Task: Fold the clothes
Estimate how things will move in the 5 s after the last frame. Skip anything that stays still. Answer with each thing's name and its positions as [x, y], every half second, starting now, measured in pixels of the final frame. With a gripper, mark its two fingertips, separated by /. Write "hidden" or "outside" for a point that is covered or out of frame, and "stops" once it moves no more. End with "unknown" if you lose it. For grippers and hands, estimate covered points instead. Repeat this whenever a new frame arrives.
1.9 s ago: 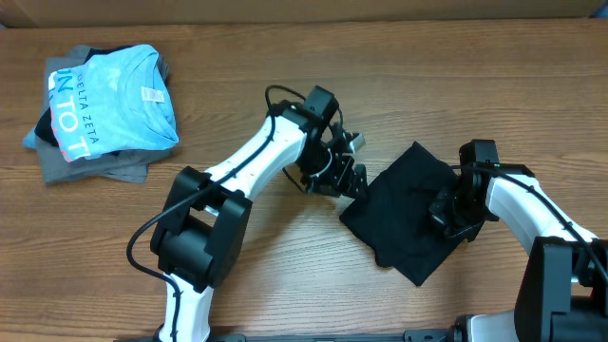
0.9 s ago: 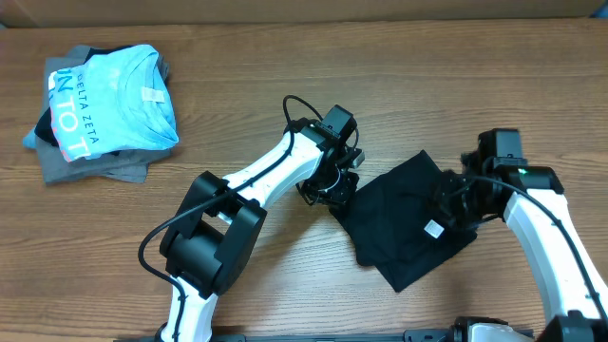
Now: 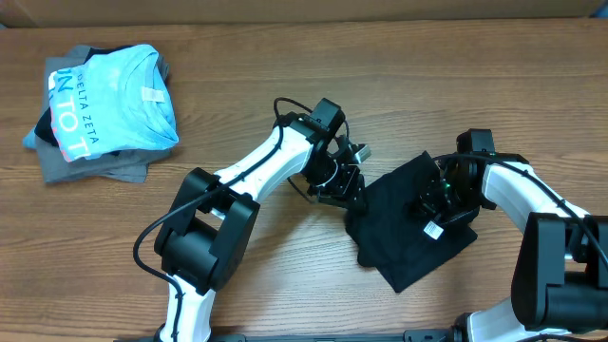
black shirt with white tag: [409, 220] [409, 223] [371, 205] [349, 194] [352, 196] [349, 194] [264, 145] [119, 76] [88, 86] [85, 91] [93, 91]
robot's left gripper: [357, 207]/[368, 208] [335, 201]/[336, 201] [289, 135]/[305, 130] [276, 180]/[311, 171] [308, 199]/[340, 187] [338, 218]/[340, 217] [261, 130]/[263, 130] [103, 79]/[105, 79] [31, 126]/[71, 98] outside [84, 112]/[84, 112]
robot's right gripper: [410, 211]/[413, 213] [424, 175]/[431, 180] [420, 167]/[428, 171] [386, 208]/[394, 211] [386, 210]/[394, 213] [390, 219]/[395, 221] [404, 170]/[412, 173] [405, 171]/[413, 173] [406, 177]/[414, 180] stops

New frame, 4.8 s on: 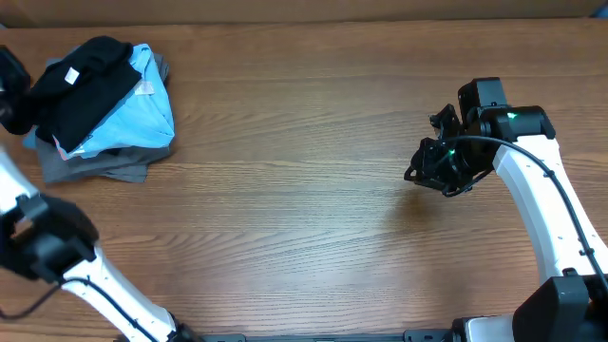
black shirt with white tag: [83, 91] [108, 92] [128, 92] [125, 91] stops
light blue printed shirt: [112, 104] [131, 110] [145, 116] stops
robot's left gripper: [34, 84]/[35, 83] [130, 113]/[130, 113] [157, 119]/[160, 117] [54, 89]/[82, 76] [65, 130]/[143, 120] [41, 179]/[129, 168] stops
robot's right gripper: [406, 179]/[415, 182] [406, 182]/[415, 184] [407, 186]/[416, 189] [410, 178]/[419, 181] [444, 164]/[497, 152] [448, 181]/[502, 167] [450, 183]/[505, 172] [441, 155]/[501, 135] [415, 201]/[465, 181] [407, 208]/[453, 189] [407, 208]/[453, 190]

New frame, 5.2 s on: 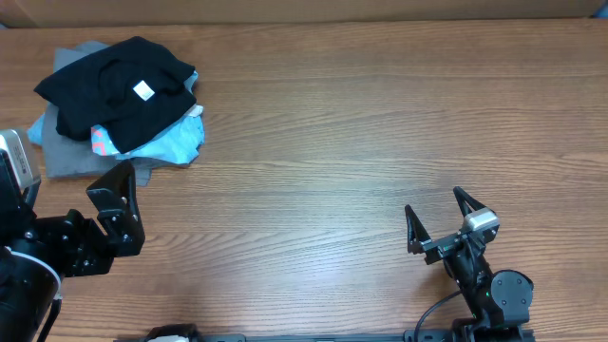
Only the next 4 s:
robot's left gripper: [43, 178]/[130, 167] [48, 123]/[134, 116] [124, 152]/[188, 154] [149, 192]/[205, 195] [167, 201]/[217, 202] stops

